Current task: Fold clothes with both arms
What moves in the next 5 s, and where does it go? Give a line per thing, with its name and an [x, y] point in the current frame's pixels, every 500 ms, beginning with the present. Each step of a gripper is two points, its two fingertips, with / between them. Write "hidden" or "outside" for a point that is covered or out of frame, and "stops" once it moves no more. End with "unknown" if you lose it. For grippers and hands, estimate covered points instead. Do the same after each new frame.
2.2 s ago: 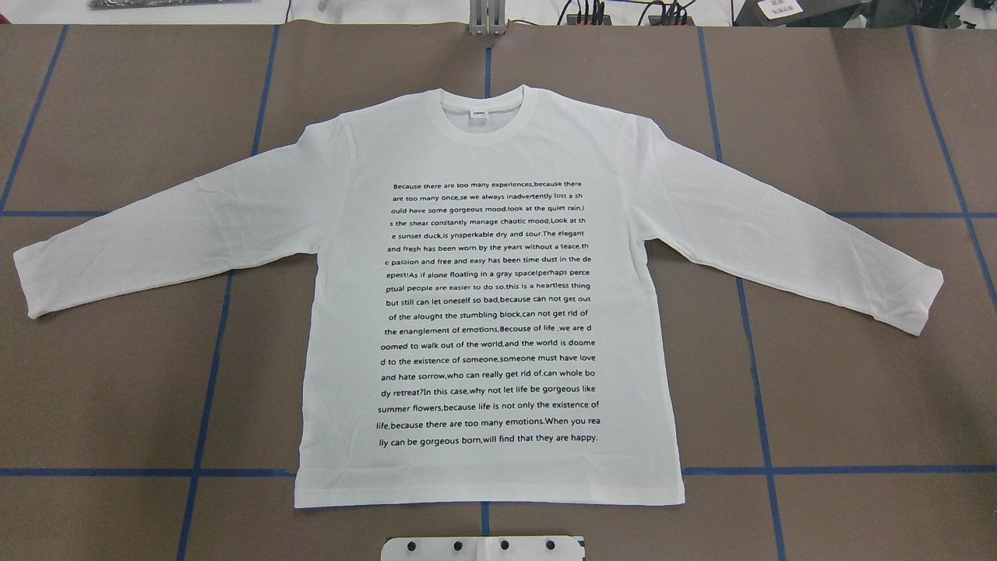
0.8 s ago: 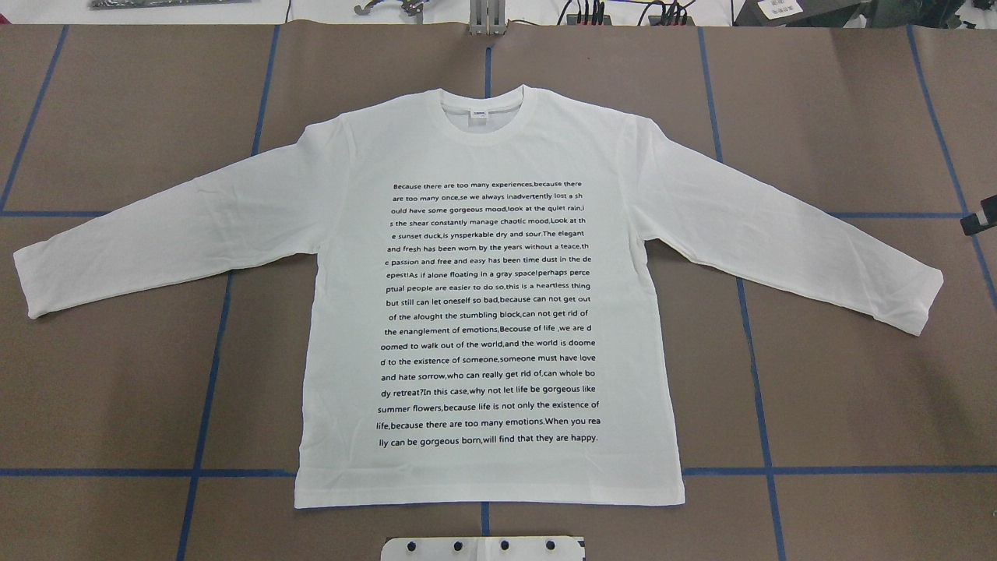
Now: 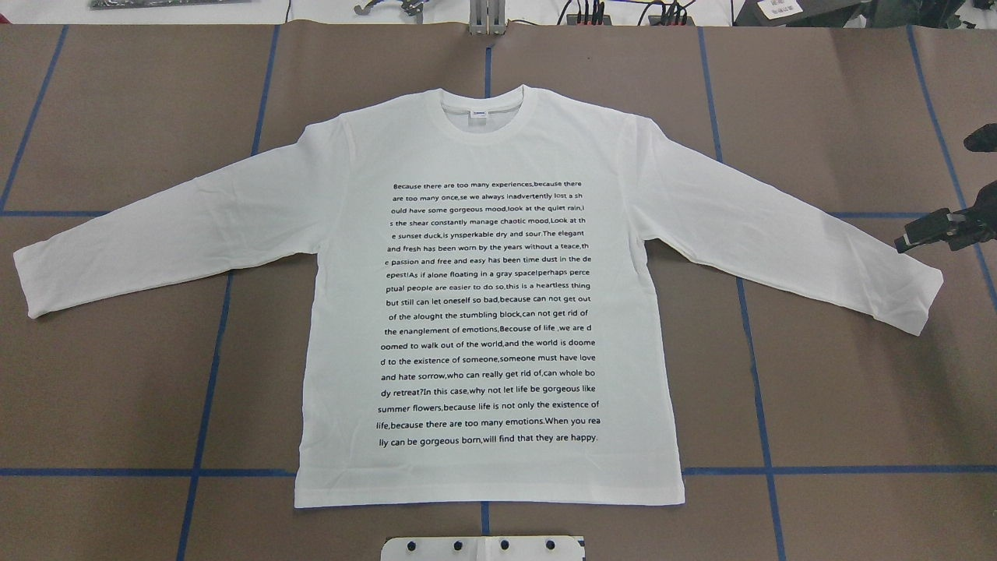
white long-sleeved printed shirt: [483, 291] [483, 291] [483, 291] [483, 291] [479, 291] [468, 292] [455, 293] [447, 295] stops
robot's right gripper: [899, 251]/[948, 249] [907, 268]/[953, 267] [917, 280]/[959, 280] [931, 283]/[939, 283] [893, 253]/[894, 253] [734, 200]/[735, 200] [550, 159]/[550, 159] [393, 179]/[393, 180] [344, 225]/[345, 226] [333, 218]/[335, 219] [298, 195]/[329, 208]

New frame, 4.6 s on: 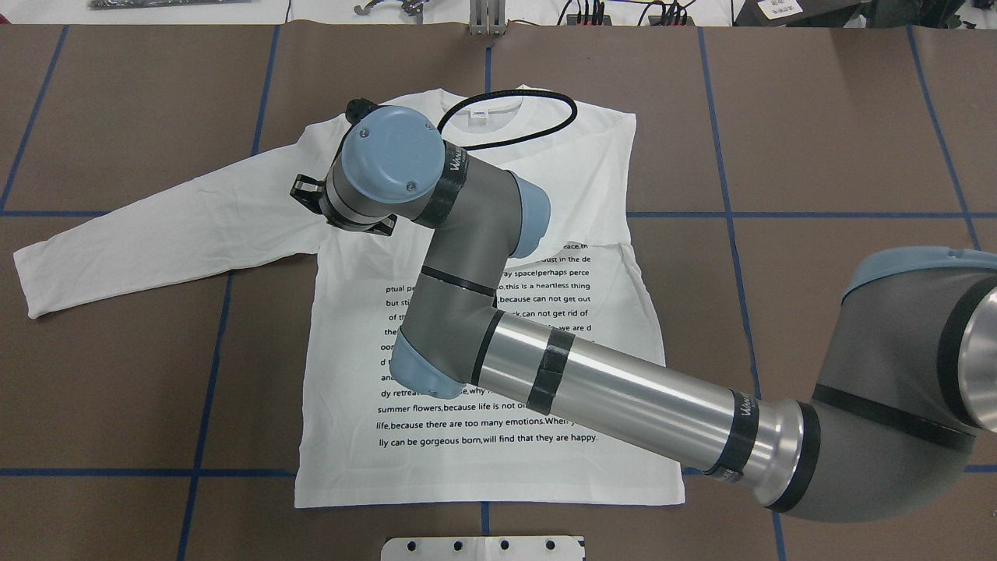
robot's left gripper: outside outside outside outside outside/[5, 185] outside [7, 232]/[47, 240] [20, 248]/[55, 254] [14, 247]/[49, 255] [4, 247]/[39, 255] [2, 253]/[37, 261]
robot's right gripper: [327, 214]/[330, 215] [290, 182]/[336, 203] [382, 134]/[437, 168] [549, 110]/[597, 149] [604, 91]/[652, 134] [623, 83]/[670, 127] [653, 98]/[699, 139] [663, 105]/[709, 146] stops

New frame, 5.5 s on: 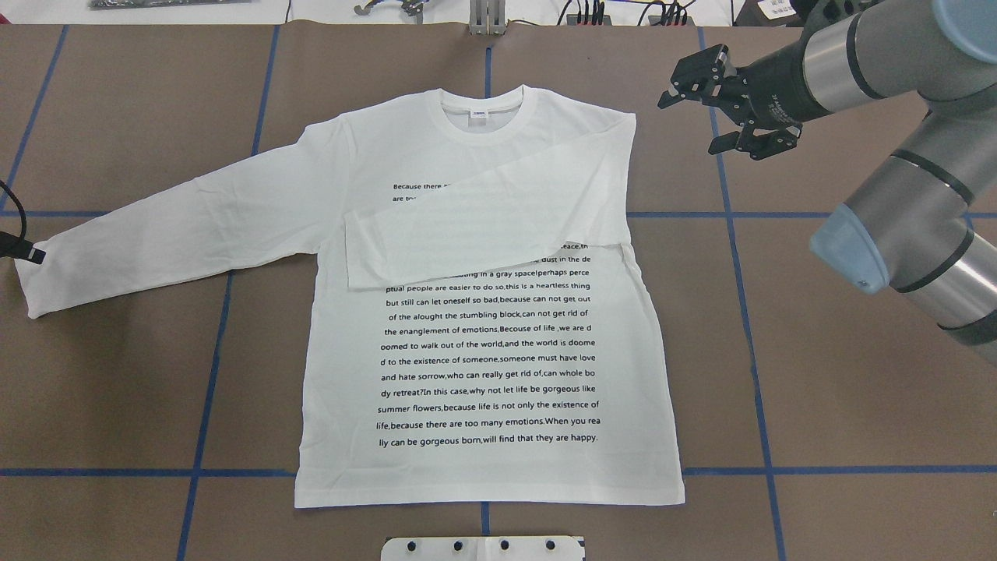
white long-sleeved printed shirt: [444, 296] [444, 296] [444, 296] [444, 296] [447, 296] [461, 297] [477, 299] [483, 301] stops
robot's left gripper: [6, 252]/[39, 260] [9, 254]/[41, 262] [13, 257]/[42, 264] [33, 254]/[34, 255] [74, 225]/[75, 225] [205, 189]/[206, 189] [407, 190]/[409, 189] [555, 214]/[557, 214] [622, 243]/[623, 243] [625, 261]/[636, 258] [591, 240]/[640, 227]
robot's right gripper: [662, 104]/[708, 146] [664, 106]/[711, 148] [668, 109]/[714, 150] [669, 110]/[714, 151] [670, 114]/[716, 155] [709, 121]/[758, 154] [807, 111]/[855, 137] [829, 113]/[877, 138] [835, 118]/[883, 144] [838, 120]/[886, 146] [813, 127]/[861, 155]

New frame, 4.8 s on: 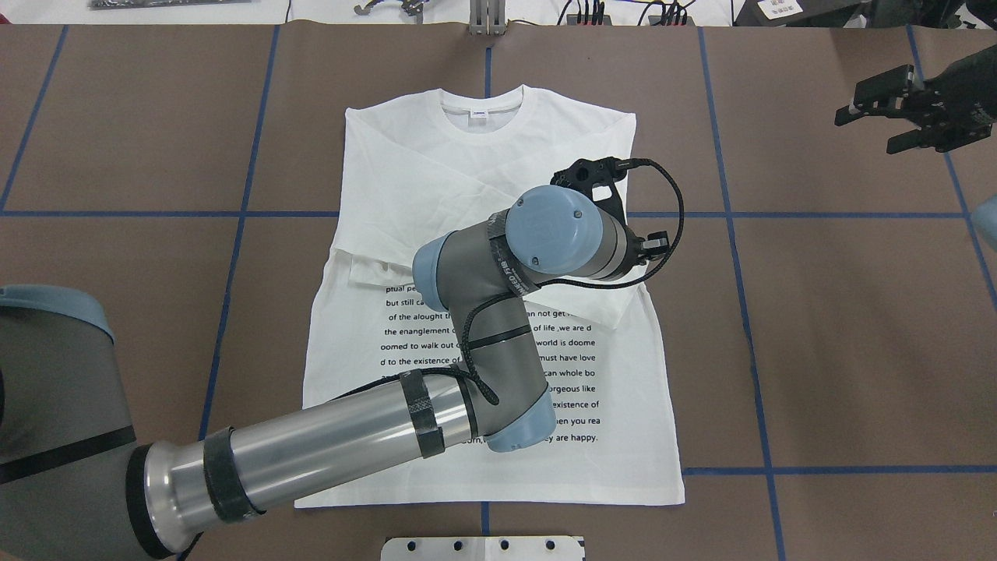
robot's left gripper: [618, 255]/[645, 249] [519, 229]/[567, 219] [389, 216]/[431, 214] [333, 218]/[375, 215] [323, 221]/[366, 217] [322, 222]/[365, 217] [322, 222]/[365, 216] [318, 224]/[361, 219] [317, 224]/[360, 219] [314, 233]/[357, 222] [307, 340]/[349, 322]
robot's right gripper: [834, 120]/[882, 147] [742, 162]/[791, 194] [638, 308]/[689, 344] [614, 425]/[664, 456] [626, 455]/[671, 484] [648, 462]/[694, 489] [649, 472]/[693, 498] [650, 477]/[689, 499] [663, 489]/[674, 494] stops

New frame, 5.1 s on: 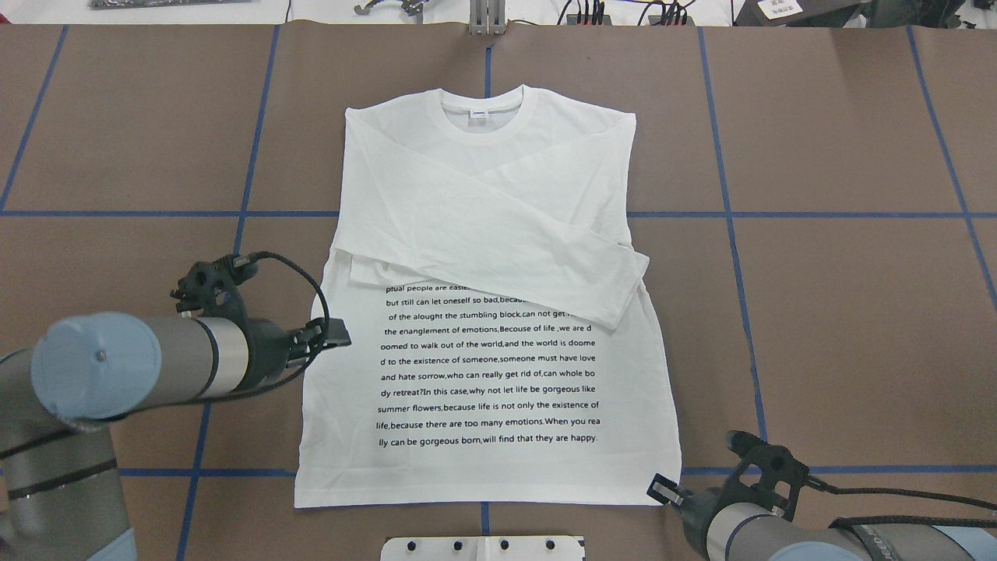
white long-sleeved printed shirt: [488, 302] [488, 302] [488, 302] [488, 302] [488, 302] [488, 305] [489, 324] [489, 306] [486, 265] [485, 245] [485, 224]
robot's left gripper: [307, 355]/[349, 336] [301, 455]/[344, 434] [290, 476]/[333, 454] [289, 503]/[332, 481] [299, 507]/[318, 498] [313, 512]/[314, 511] [326, 546]/[327, 546] [329, 434]/[330, 433] [311, 288]/[312, 288] [305, 190]/[306, 190] [319, 153]/[320, 153]
robot's right gripper: [669, 490]/[672, 491] [669, 490]/[671, 491] [667, 490]/[669, 492] [666, 491]/[668, 492] [665, 492]/[667, 493] [664, 495]/[667, 496] [685, 513]/[687, 514] [668, 432]/[671, 434] [633, 303]/[636, 304] [641, 199]/[643, 201] [621, 142]/[623, 143]

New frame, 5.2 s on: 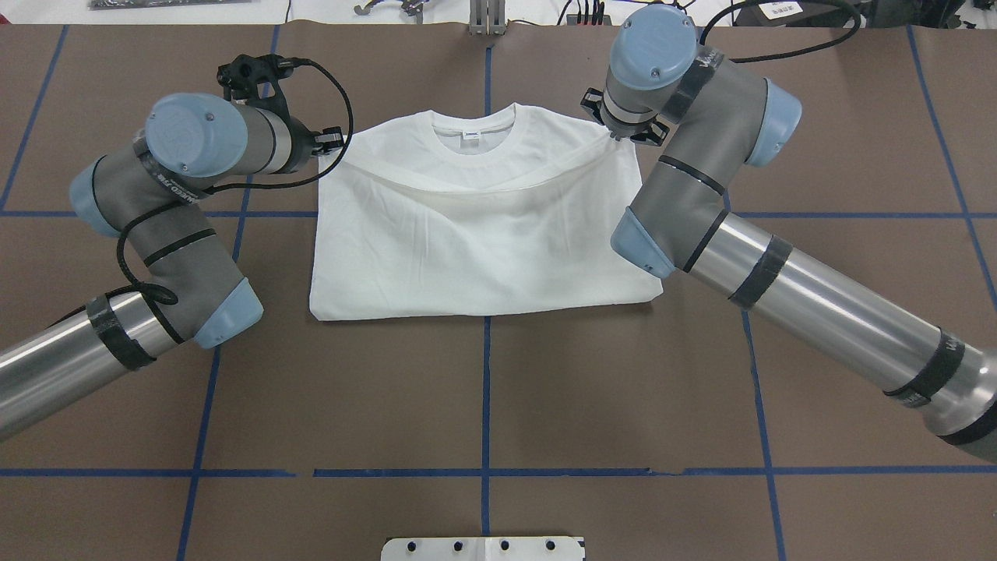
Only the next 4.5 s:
robot's left gripper: [323, 149]/[324, 148] [326, 147]/[326, 147] [328, 145]/[328, 144] [331, 143]/[331, 142] [325, 139]/[327, 138] [302, 124]/[322, 120] [289, 118]/[309, 114] [283, 115]/[304, 110] stops
robot's right gripper: [617, 134]/[619, 135] [622, 131]/[624, 132] [627, 130]/[629, 131] [633, 126]/[635, 127] [626, 121]/[635, 126] [605, 125]/[640, 149] [618, 211]/[654, 243] [625, 258]/[660, 292] [632, 269]/[648, 284] [651, 281]/[651, 281]

